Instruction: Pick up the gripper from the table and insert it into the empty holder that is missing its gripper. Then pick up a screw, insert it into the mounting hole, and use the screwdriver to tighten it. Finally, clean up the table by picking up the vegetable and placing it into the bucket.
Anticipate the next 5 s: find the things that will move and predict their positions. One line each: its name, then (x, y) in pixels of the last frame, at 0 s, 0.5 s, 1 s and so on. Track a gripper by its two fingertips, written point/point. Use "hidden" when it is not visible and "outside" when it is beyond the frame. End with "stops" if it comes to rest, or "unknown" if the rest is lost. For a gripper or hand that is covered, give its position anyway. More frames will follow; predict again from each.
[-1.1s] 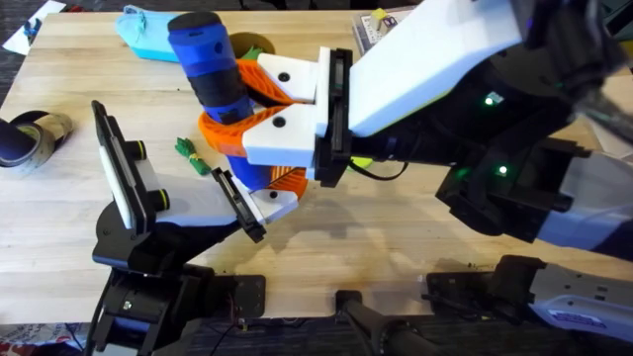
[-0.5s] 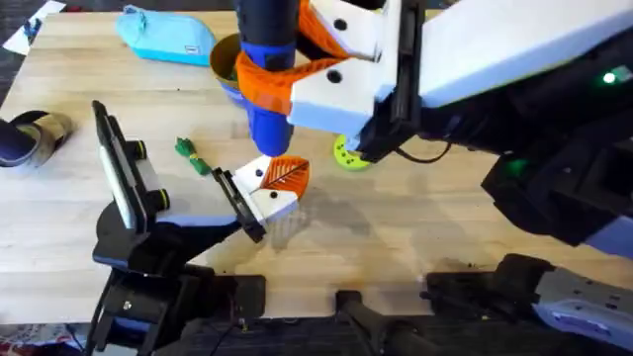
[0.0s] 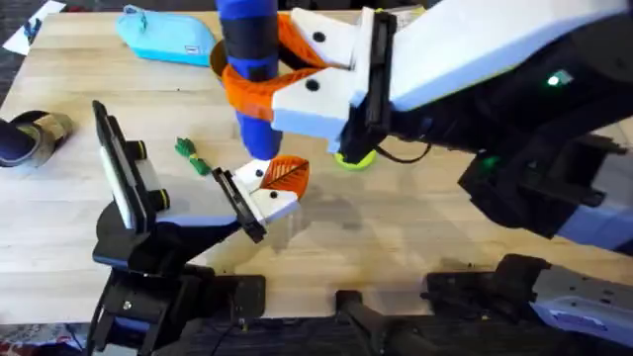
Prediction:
blue and black electric screwdriver: (253, 65) (242, 74) (235, 80) (234, 81) (234, 82) (234, 80) (234, 80) (233, 82) (234, 78) (238, 57) (297, 62)
robot's right gripper: (226, 58)/(226, 56) (211, 78)/(211, 76) (211, 81)/(211, 80) (211, 82)/(212, 81) (211, 82)/(212, 81) (211, 82)/(211, 80) (211, 83)/(212, 82) (212, 86)/(212, 85) (212, 86)/(212, 85) (206, 65)/(207, 63) (243, 10)/(243, 9)

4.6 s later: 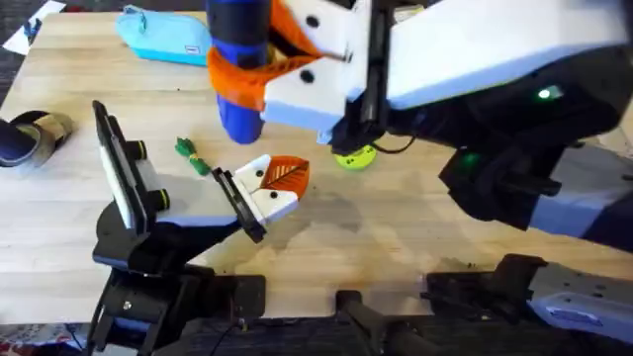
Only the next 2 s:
blue and black electric screwdriver: (239, 53) (312, 64) (377, 83) (407, 130) (422, 137)
robot's right gripper: (209, 38)/(209, 36) outside (365, 83)/(365, 82) (393, 134)/(393, 133) (396, 120)/(396, 120)

